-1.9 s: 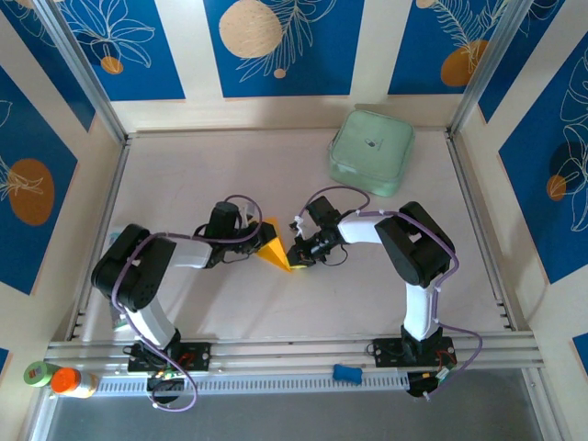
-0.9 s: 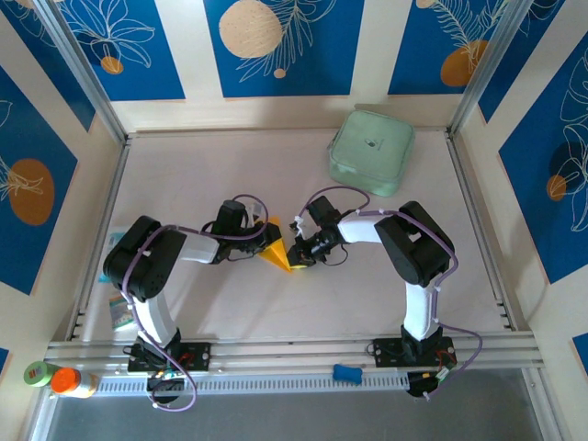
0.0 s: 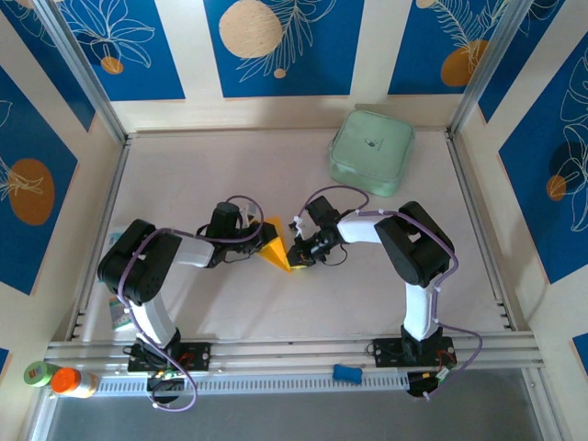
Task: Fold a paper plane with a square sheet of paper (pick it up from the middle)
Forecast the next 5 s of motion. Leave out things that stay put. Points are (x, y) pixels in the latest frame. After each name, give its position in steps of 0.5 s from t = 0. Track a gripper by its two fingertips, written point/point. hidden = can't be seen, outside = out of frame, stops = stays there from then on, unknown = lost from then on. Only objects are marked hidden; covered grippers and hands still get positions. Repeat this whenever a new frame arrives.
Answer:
robot's right gripper: (289, 267)/(289, 267) (289, 267)/(289, 267) (287, 267)/(289, 267) (293, 263)/(298, 263) (290, 255)/(295, 256) (285, 254)/(290, 255) stops

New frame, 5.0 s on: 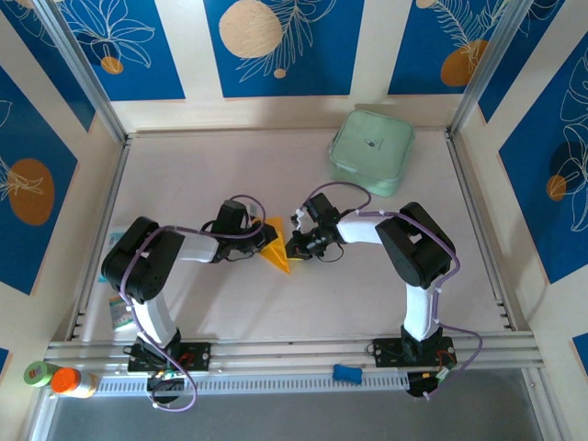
robot's right gripper: (288, 257)/(288, 257) (287, 247)/(290, 248) (281, 260)/(282, 260) (282, 265)/(282, 265) (281, 264)/(282, 265) (284, 272)/(285, 272) (290, 272)/(290, 271) (292, 274)/(293, 274) (288, 263)/(289, 263) (283, 261)/(284, 262) (287, 270)/(288, 270)

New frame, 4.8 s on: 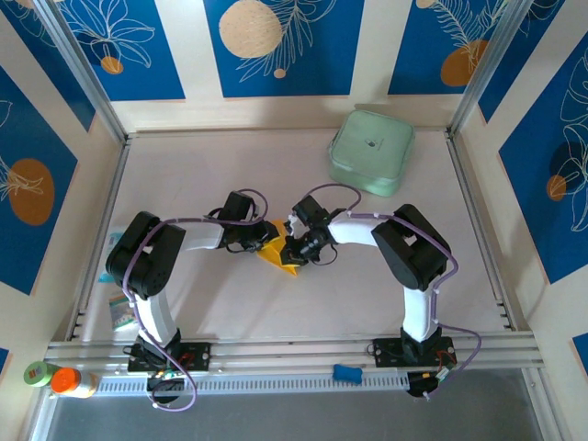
robot's left gripper: (273, 241)/(277, 237) (273, 241)/(277, 237) (273, 241)/(277, 237) (273, 241)/(277, 237) (273, 241)/(278, 238) (274, 241)/(278, 237) (275, 236)/(280, 232) (281, 243)/(285, 240) (280, 246)/(284, 244) (272, 236)/(277, 234) (255, 221)/(259, 219)
robot's right gripper: (284, 265)/(285, 265) (296, 280)/(297, 280) (287, 256)/(288, 256) (287, 264)/(288, 264) (304, 286)/(305, 286) (287, 251)/(287, 251) (288, 261)/(288, 261) stops

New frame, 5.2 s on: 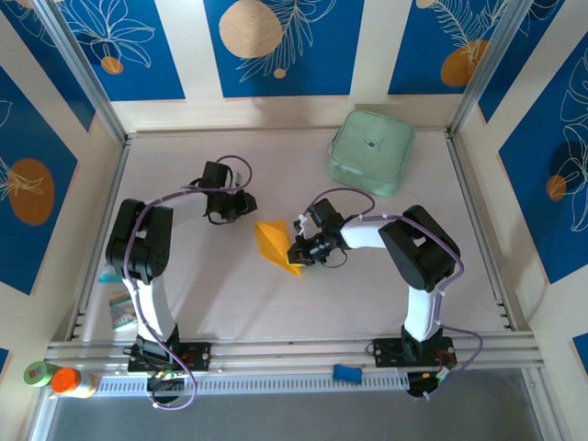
orange folded paper: (277, 244) (280, 247) (280, 245) (280, 237) (278, 229) (278, 222) (276, 217) (269, 216) (262, 215) (257, 216) (256, 221)
robot's left gripper: (250, 211)/(255, 208) (246, 220)/(254, 214) (246, 235)/(257, 224) (243, 236)/(258, 222) (263, 224)/(274, 213) (279, 217)/(283, 212) (282, 213)/(283, 211) (277, 213)/(277, 213) (262, 206)/(263, 206) (250, 215)/(251, 215) (257, 220)/(262, 223)
robot's right gripper: (290, 264)/(290, 264) (291, 238)/(298, 239) (290, 241)/(297, 243) (286, 242)/(286, 242) (284, 214)/(284, 214) (285, 211)/(285, 211) (285, 210)/(286, 211) (295, 205)/(299, 210) (327, 203)/(341, 209) (348, 206)/(364, 214) (350, 207)/(365, 215)

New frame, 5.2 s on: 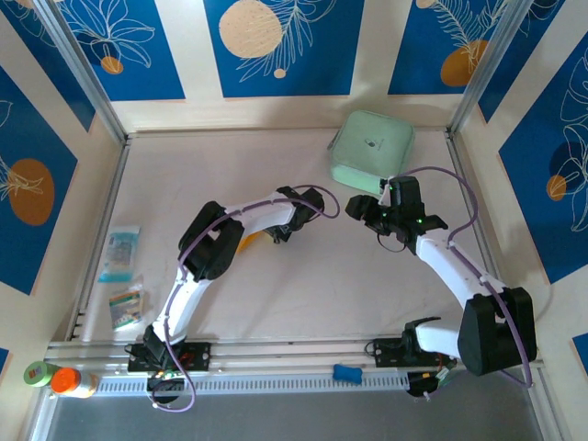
orange folded paper: (258, 225) (263, 229) (264, 230) (265, 230) (273, 230) (286, 236) (286, 236) (286, 236) (300, 233) (312, 230) (318, 232)
robot's left gripper: (261, 224)/(267, 229) (292, 242)/(308, 246) (267, 236)/(283, 240) (255, 231)/(270, 232) (264, 233)/(271, 233) (277, 240)/(282, 240) (278, 240)/(282, 240) (278, 240)/(282, 240) (270, 237)/(279, 237) (287, 242)/(302, 254) (308, 248)/(315, 264)
robot's right gripper: (350, 208)/(365, 216) (356, 208)/(370, 218) (349, 210)/(363, 220) (346, 212)/(360, 222) (327, 223)/(340, 232) (306, 242)/(314, 248) (299, 241)/(307, 247) (295, 241)/(300, 245) (302, 237)/(302, 237) (323, 234)/(323, 234) (327, 235)/(327, 235)

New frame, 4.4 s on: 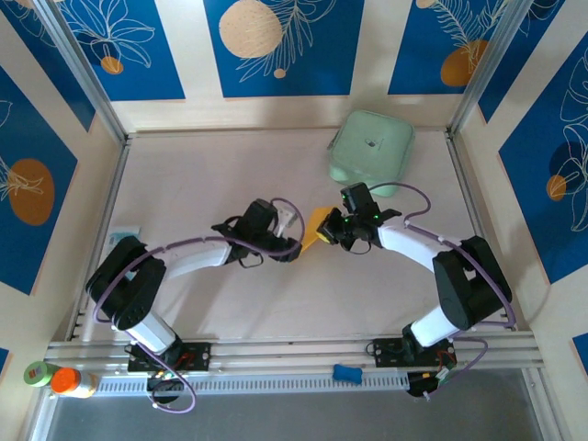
orange folded paper: (311, 230) (317, 232) (322, 234) (323, 238) (325, 242) (326, 240) (323, 237) (321, 236) stops
robot's left gripper: (282, 239)/(298, 248) (307, 248)/(315, 265) (311, 248)/(314, 257) (312, 246)/(314, 250) (312, 251)/(312, 252) (312, 255)/(312, 255) (314, 248)/(315, 248) (315, 247)/(315, 247) (315, 246)/(315, 246) (312, 248)/(313, 248) (309, 250)/(313, 248)
robot's right gripper: (321, 233)/(321, 233) (327, 235)/(327, 235) (327, 235)/(327, 235) (327, 237)/(328, 238) (329, 230)/(338, 243) (337, 228)/(347, 242) (341, 234)/(353, 246) (332, 237)/(345, 247) (324, 232)/(338, 240) stops

